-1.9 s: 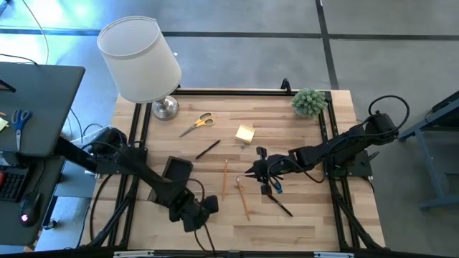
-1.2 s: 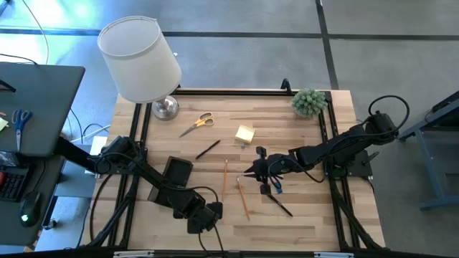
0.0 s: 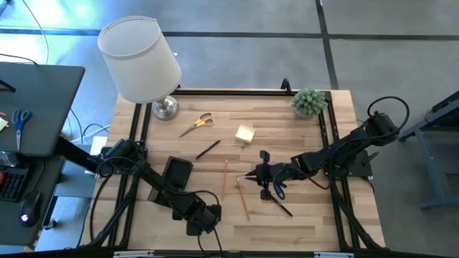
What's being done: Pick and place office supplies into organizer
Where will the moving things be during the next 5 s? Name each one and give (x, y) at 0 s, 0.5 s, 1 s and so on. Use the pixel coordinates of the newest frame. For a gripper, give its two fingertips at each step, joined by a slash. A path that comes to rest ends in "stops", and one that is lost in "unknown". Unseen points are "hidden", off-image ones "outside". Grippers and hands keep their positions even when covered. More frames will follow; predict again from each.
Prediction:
robot's left gripper: (205, 214)/(199, 214) (211, 191)/(206, 193) (194, 179)/(193, 186) (177, 182)/(177, 189) (175, 183)/(178, 189) (172, 183)/(177, 187) (169, 182)/(177, 189) (180, 178)/(189, 189) (204, 170)/(208, 179) (220, 178)/(220, 185) (232, 193)/(231, 197)
robot's right gripper: (245, 178)/(245, 176) (245, 178)/(245, 176) (245, 178)/(245, 176) (243, 175)/(242, 173) (240, 171)/(239, 169) (239, 166)/(239, 164) (240, 164)/(239, 162) (240, 164)/(240, 162) (246, 161)/(246, 159) (251, 179)/(251, 177) (264, 192)/(265, 190)

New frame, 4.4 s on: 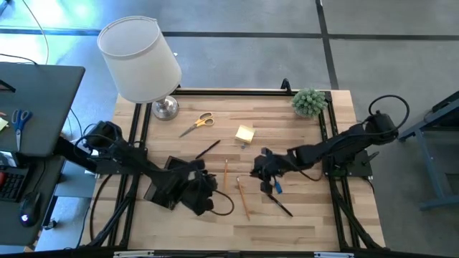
black click pen: (280, 204) (280, 204) (280, 204) (280, 204) (280, 204) (279, 203) (279, 203) (277, 200) (273, 194) (272, 191) (271, 190)
robot's left gripper: (216, 176)/(217, 182) (230, 186)/(229, 190) (233, 212)/(232, 214) (233, 207)/(232, 208) stops
robot's right gripper: (250, 176)/(250, 174) (260, 188)/(261, 186) (266, 198)/(267, 194) (266, 200)/(268, 196) (271, 199)/(273, 195) (269, 197)/(271, 194) (270, 194)/(270, 194) (269, 190)/(270, 189) stops

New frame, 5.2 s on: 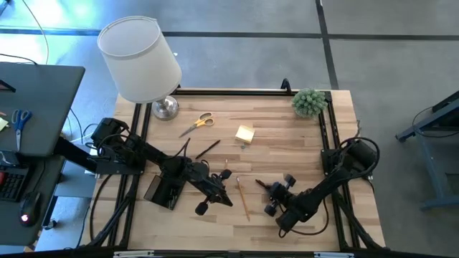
black click pen: (270, 190) (268, 190) (268, 188) (271, 186) (261, 184) (252, 180) (249, 179) stops
robot's left gripper: (232, 206)/(232, 206) (232, 206)/(232, 206) (232, 206)/(232, 206) (234, 200)/(234, 200) (245, 175)/(243, 186) (246, 171)/(243, 186) (246, 172)/(245, 181) (245, 178)/(245, 179) (245, 178)/(245, 179) (245, 175)/(245, 180) (246, 169)/(245, 180)
robot's right gripper: (266, 188)/(267, 187) (264, 189)/(265, 188) (263, 186)/(264, 185) (267, 183)/(268, 182) (256, 185)/(257, 183) (248, 180)/(249, 179) (245, 180)/(245, 178) stops

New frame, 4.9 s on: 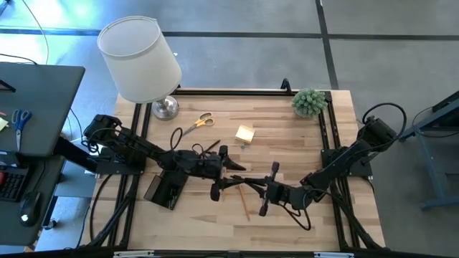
black click pen: (248, 180) (248, 179) (243, 178) (218, 175) (180, 174) hidden hidden hidden hidden (171, 195) (171, 195)
robot's left gripper: (246, 169)/(245, 181) (245, 175)/(245, 178) (245, 177)/(245, 179) (218, 171)/(217, 173) (179, 166)/(178, 167) (160, 180)/(160, 182) (154, 172)/(153, 174) (157, 180)/(156, 184) (159, 175)/(157, 186) (183, 159)/(184, 168) (206, 146)/(208, 151)
robot's right gripper: (245, 181)/(245, 181) (245, 180)/(245, 179) (244, 181)/(245, 178) (249, 187)/(250, 182) (252, 181)/(254, 176) stops

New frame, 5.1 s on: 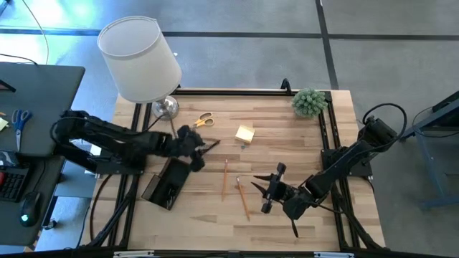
slim black pen: (208, 149) (208, 149) (208, 149) (208, 149) (210, 150) (216, 155) (218, 160) (220, 166) (222, 170) stops
robot's left gripper: (205, 144)/(207, 149) (207, 148)/(208, 152) (206, 145)/(207, 149) (207, 147)/(209, 151) (210, 148)/(210, 149) (219, 154)/(219, 155) (225, 164)/(225, 164) (224, 169)/(224, 169) (224, 170)/(224, 170) stops
robot's right gripper: (251, 182)/(253, 177) (249, 181)/(251, 176) (250, 181)/(252, 176) (250, 181)/(252, 176) (250, 181)/(252, 176) (255, 176)/(257, 171) (253, 173)/(254, 168) (236, 175)/(237, 167) (232, 173)/(233, 162) (231, 171)/(231, 167) (231, 171)/(231, 170)

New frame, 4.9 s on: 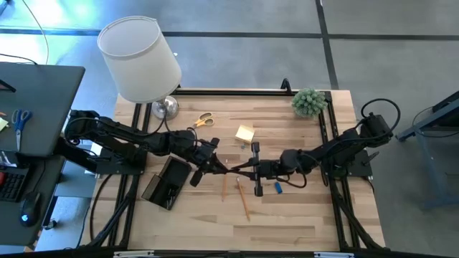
slim black pen: (224, 171) (225, 171) (203, 175) (180, 180) (161, 184) (157, 183) (155, 186) stops
robot's left gripper: (227, 171)/(226, 172) (226, 163)/(223, 173) (192, 139)/(191, 150) (178, 141)/(176, 149) (164, 139)/(162, 145) (163, 139)/(161, 144) (163, 139)/(161, 144) (163, 139)/(161, 144) (165, 136)/(164, 141) (168, 138)/(167, 143) (175, 138)/(175, 143)
robot's right gripper: (231, 171)/(231, 170) (231, 170)/(231, 169) (228, 168)/(228, 168) (183, 176)/(183, 176) (158, 186)/(158, 185) (158, 182)/(157, 181) (159, 184)/(157, 178) (161, 184)/(160, 177) (181, 168)/(181, 163) (208, 170)/(208, 168) (232, 166)/(233, 164)

